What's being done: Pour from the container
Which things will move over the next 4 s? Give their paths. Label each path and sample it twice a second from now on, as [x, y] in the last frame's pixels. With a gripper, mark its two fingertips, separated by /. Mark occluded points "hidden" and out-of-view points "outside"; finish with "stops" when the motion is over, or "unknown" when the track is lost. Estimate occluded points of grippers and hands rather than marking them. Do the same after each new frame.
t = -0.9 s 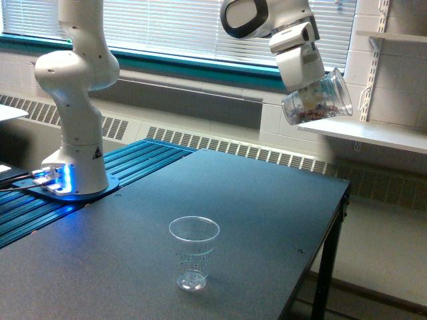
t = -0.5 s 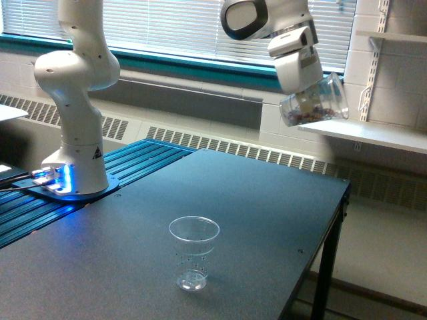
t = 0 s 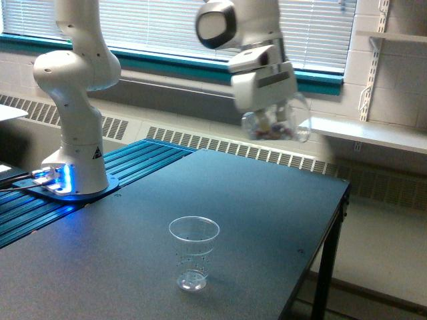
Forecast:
clear plastic cup: [278, 120] [230, 132] [202, 145] [190, 157] [183, 171] [188, 175] [192, 179] stops
red and white wrapped candies: [274, 132] [225, 141] [197, 154] [184, 161] [177, 171] [184, 177] [190, 187] [193, 258] [193, 275]
gripper: [276, 125]/[278, 124] [225, 135]/[228, 134] [193, 146]/[197, 145] [184, 155]/[188, 154] [177, 166]/[181, 165] [181, 171]/[185, 170] [188, 173]/[192, 172] stops

